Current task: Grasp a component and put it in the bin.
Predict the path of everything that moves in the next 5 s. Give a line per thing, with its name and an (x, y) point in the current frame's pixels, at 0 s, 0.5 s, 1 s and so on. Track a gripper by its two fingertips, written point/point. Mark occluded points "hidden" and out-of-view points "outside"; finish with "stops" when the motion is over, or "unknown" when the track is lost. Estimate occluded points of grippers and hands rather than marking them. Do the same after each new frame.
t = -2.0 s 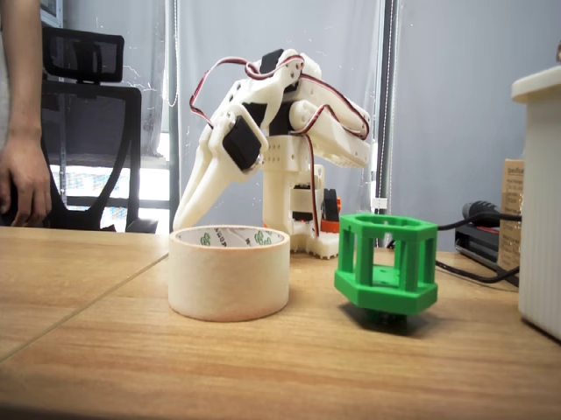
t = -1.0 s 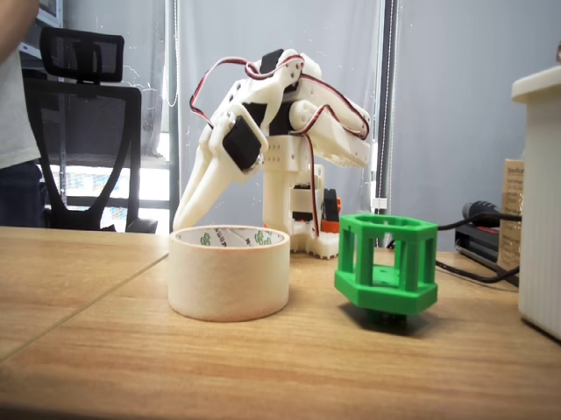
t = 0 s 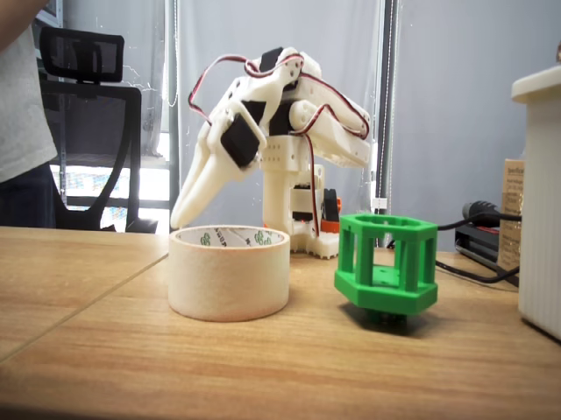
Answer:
green hexagonal plastic component: (386, 270) (386, 270) (386, 270) (386, 270) (386, 270) (386, 270) (386, 270) (386, 270) (385, 270) (386, 269) (398, 266)
white robot gripper: (174, 228)/(173, 225) (211, 183)/(218, 176) (248, 138)/(263, 127) (284, 130)/(307, 120) (319, 146)/(351, 141) (346, 167)/(384, 167) (338, 196)/(371, 200) (338, 198)/(373, 202) (326, 208)/(362, 211) (319, 217)/(359, 219) (337, 219)/(381, 220)

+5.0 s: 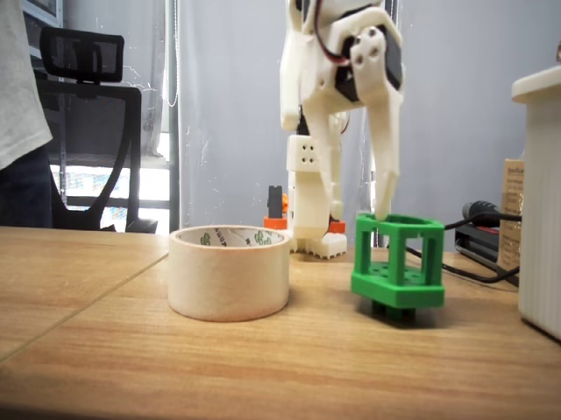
green hexagonal plastic component: (398, 266) (402, 265) (402, 265) (402, 265) (402, 265) (400, 262) (389, 265) (392, 220) (412, 107) (333, 104) (286, 186)
white robot gripper: (337, 219)/(381, 220) (347, 211)/(394, 213) (352, 205)/(399, 205) (345, 217)/(391, 220) (339, 230)/(383, 239) (334, 247)/(377, 259) (337, 252)/(363, 262) (345, 209)/(368, 215) (367, 90)/(384, 86) (322, 54)/(334, 49) (266, 147)/(275, 151)

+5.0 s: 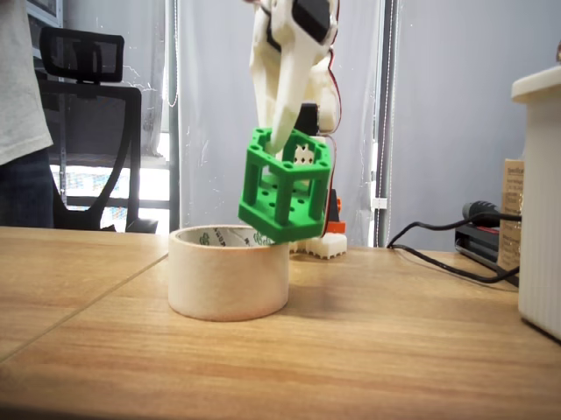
green hexagonal plastic component: (286, 186) (280, 190) (247, 186) (234, 177) (236, 188) (237, 198) (236, 205) (232, 218) (233, 222) stops
white robot gripper: (266, 147)/(275, 151) (259, 165)/(264, 169) (241, 150)/(244, 155) (237, 149)/(239, 152) (239, 171)/(241, 175) (239, 187)/(242, 193) (233, 182)/(236, 188) (233, 183)/(238, 187) (231, 178)/(241, 178) (218, 147)/(226, 134) (185, 92)/(186, 71)

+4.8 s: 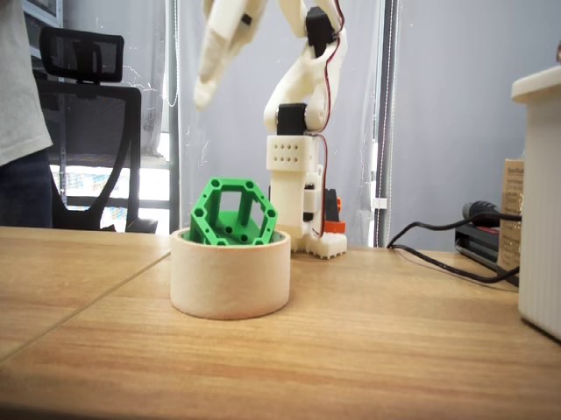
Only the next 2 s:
white robot gripper: (200, 108)/(204, 83) (163, 68)/(160, 52) (188, 180)/(187, 175) (208, 229)/(206, 228) (211, 236)/(209, 235)

